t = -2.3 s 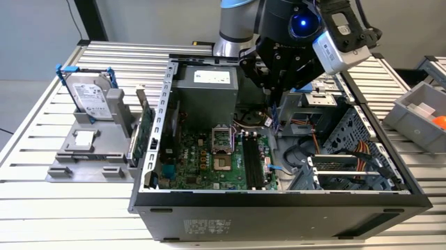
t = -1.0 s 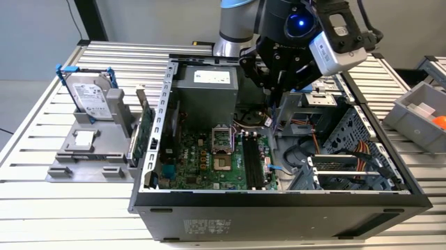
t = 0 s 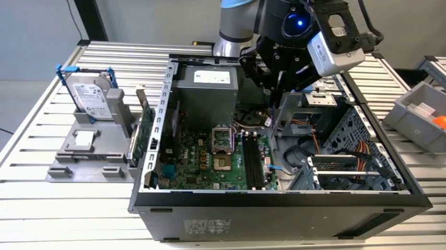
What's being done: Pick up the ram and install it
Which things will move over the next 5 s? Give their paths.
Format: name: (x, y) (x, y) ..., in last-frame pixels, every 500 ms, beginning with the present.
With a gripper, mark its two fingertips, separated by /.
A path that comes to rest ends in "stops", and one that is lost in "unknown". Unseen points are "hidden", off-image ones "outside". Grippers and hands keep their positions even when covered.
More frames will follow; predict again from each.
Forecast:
blue RAM stick: (275, 113) (275, 113) (275, 114) (275, 115) (275, 116) (276, 117) (276, 118) (276, 119) (276, 119) (276, 120) (275, 123)

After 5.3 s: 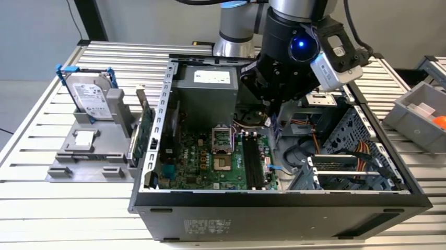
blue RAM stick: (274, 124) (273, 128) (272, 131) (271, 133) (270, 135) (269, 137) (269, 139) (268, 141) (267, 142) (268, 144) (267, 146)
gripper: (272, 113)/(272, 113) (271, 116)/(271, 116) (270, 119)/(270, 119) (270, 122)/(270, 122) (268, 125)/(268, 125) (267, 127)/(267, 127) (266, 130)/(266, 130) (266, 132)/(266, 132) (266, 132)/(266, 132) (266, 133)/(266, 133) (265, 136)/(265, 136)

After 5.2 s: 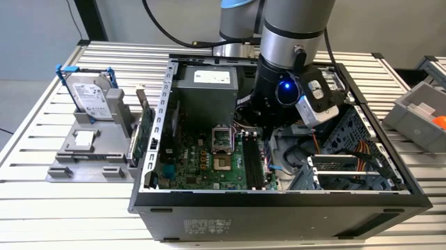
blue RAM stick: (266, 147) (265, 149) (264, 151) (263, 152) (262, 154) (262, 156) (261, 157) (261, 157) (262, 159) stops
gripper: (265, 137)/(265, 137) (264, 139)/(264, 139) (263, 142)/(263, 142) (262, 145)/(262, 145) (261, 147)/(261, 147) (261, 148)/(261, 148) (261, 148)/(261, 148) (260, 148)/(260, 148) (261, 151)/(261, 151) stops

